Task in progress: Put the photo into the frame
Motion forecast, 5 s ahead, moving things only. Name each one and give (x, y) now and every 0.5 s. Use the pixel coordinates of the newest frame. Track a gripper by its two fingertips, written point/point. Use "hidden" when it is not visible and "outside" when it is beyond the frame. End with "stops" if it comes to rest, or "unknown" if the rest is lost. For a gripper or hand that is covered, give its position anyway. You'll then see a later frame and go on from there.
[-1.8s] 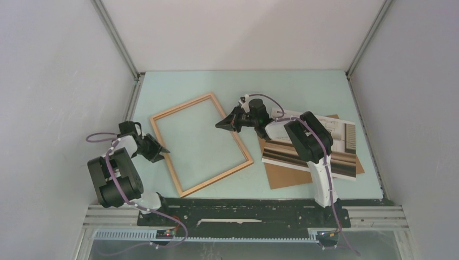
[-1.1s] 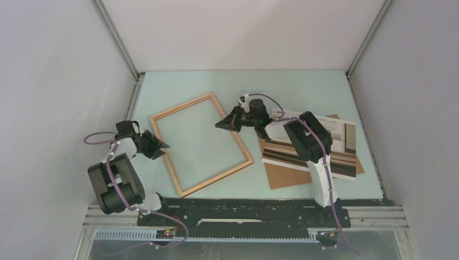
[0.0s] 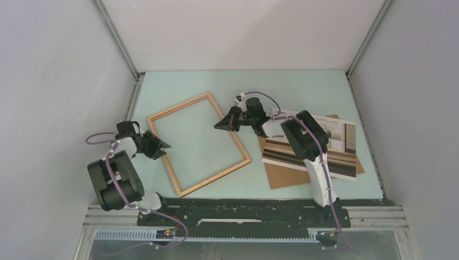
robot's left gripper: (166, 153)/(170, 147) (151, 151)/(158, 140) (160, 155)/(165, 144) (160, 154)/(166, 143) (160, 154)/(166, 143) (160, 154)/(166, 143) (161, 154)/(167, 143) (162, 154)/(168, 143) (162, 154)/(168, 143) (162, 153)/(168, 143) (158, 154)/(166, 143)
robot's right gripper: (214, 127)/(214, 127) (214, 127)/(214, 127) (212, 124)/(212, 124) (211, 126)/(211, 126) (211, 125)/(211, 125) (212, 126)/(212, 126) (212, 128)/(214, 130) (210, 127)/(219, 129) (210, 120)/(224, 120) (226, 125)/(241, 123) (230, 123)/(239, 123)

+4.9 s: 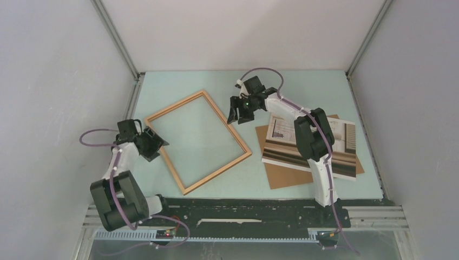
robot's left gripper: (159, 154)/(167, 144) (160, 158)/(168, 148) (183, 140)/(197, 132) (248, 145)/(263, 147) (261, 153)/(277, 151) (258, 156)/(274, 151) (261, 157)/(276, 151) (266, 155)/(279, 148) (270, 154)/(282, 146) (260, 162)/(272, 154) (259, 152)/(274, 148)
robot's right gripper: (229, 122)/(239, 122) (232, 125)/(241, 125) (254, 123)/(267, 124) (313, 127)/(325, 139) (310, 136)/(320, 149) (311, 137)/(317, 151) (311, 137)/(317, 151) (310, 137)/(317, 151) (310, 137)/(317, 151) (310, 137)/(317, 151) (298, 136)/(306, 148)

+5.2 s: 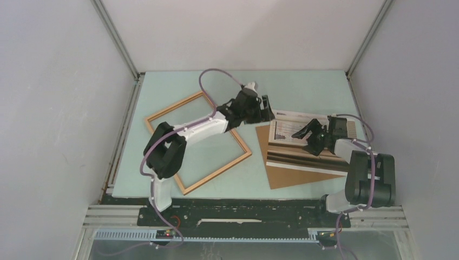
printed photo with white back: (313, 144) (313, 144) (313, 144) (313, 144) (314, 144) (314, 143) (314, 143) (314, 143) (314, 143) (303, 131) (240, 99)
robot's left gripper: (258, 119)/(274, 117) (264, 113)/(277, 110) (268, 119)/(280, 113) (273, 118)/(283, 112) (275, 120)/(282, 113) (277, 117)/(281, 114) (277, 116)/(279, 115) (279, 115)/(280, 114) (280, 116)/(280, 116) (275, 112)/(275, 112) (215, 59)/(215, 59)
robot's right gripper: (293, 136)/(303, 147) (293, 135)/(302, 146) (293, 135)/(302, 146) (293, 135)/(302, 146) (293, 135)/(302, 146) (293, 135)/(302, 146) (293, 135)/(302, 146) (293, 135)/(302, 146) (293, 135)/(302, 146) (297, 122)/(311, 132) (297, 118)/(311, 127)

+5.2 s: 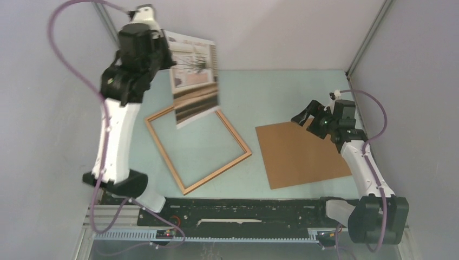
printed photo with white back: (194, 78) hidden hidden (200, 141) (197, 142) stops
robot's left gripper: (170, 51)/(170, 51) (182, 73)/(182, 73) (241, 111)/(241, 111) (245, 140)/(245, 140) (244, 149)/(244, 149) (240, 146)/(240, 146) (241, 148)/(241, 148) (237, 148)/(237, 148) (236, 144)/(236, 144) (236, 150)/(236, 150) (232, 150)/(232, 150)
robot's right gripper: (292, 120)/(306, 128) (284, 125)/(297, 132) (281, 127)/(294, 135) (278, 130)/(289, 139) stops

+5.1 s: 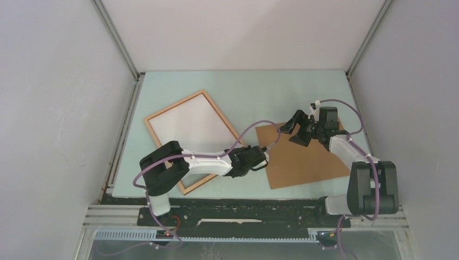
brown backing board: (307, 151) (307, 151) (307, 151) (307, 151) (307, 151) (307, 151) (307, 151) (306, 150) (303, 145) (297, 138) (296, 138)
robot's left gripper: (232, 149)/(232, 149) (228, 147)/(230, 153) (226, 140)/(231, 153) (227, 136)/(238, 150) (250, 129)/(264, 134) (267, 108)/(281, 111) (269, 110)/(283, 115) (267, 119)/(280, 121) (267, 121)/(279, 121) (260, 119)/(272, 118) (262, 122)/(273, 122)
robot's right gripper: (278, 130)/(289, 138) (278, 130)/(288, 138) (278, 130)/(288, 138) (277, 130)/(288, 138) (279, 137)/(292, 144) (320, 151)/(331, 169) (329, 162)/(336, 180) (328, 161)/(335, 179) (323, 150)/(332, 167) (315, 142)/(327, 157) (312, 145)/(323, 159)

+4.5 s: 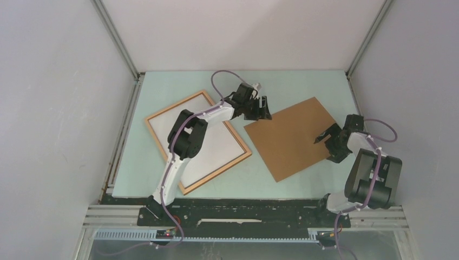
brown backing board: (297, 138) (296, 138) (298, 133) (292, 134) (290, 135) (288, 136) (285, 142) (278, 143) (268, 146) (262, 147) (262, 148)
robot's left gripper: (260, 119)/(272, 119) (262, 122)/(273, 121) (268, 111)/(279, 108) (260, 120)/(270, 117) (259, 122)/(268, 118) (257, 125)/(266, 119) (251, 142)/(264, 138) (245, 146)/(258, 144) (233, 150)/(249, 149) (225, 146)/(243, 144) (224, 148)/(239, 144)
robot's right gripper: (315, 143)/(327, 157) (312, 145)/(323, 159) (311, 143)/(323, 156) (306, 140)/(319, 152) (304, 139)/(318, 149) (303, 138)/(318, 148) (302, 137)/(316, 147) (297, 135)/(310, 144) (288, 137)/(301, 145) (284, 138)/(296, 148) (284, 139)/(296, 148)

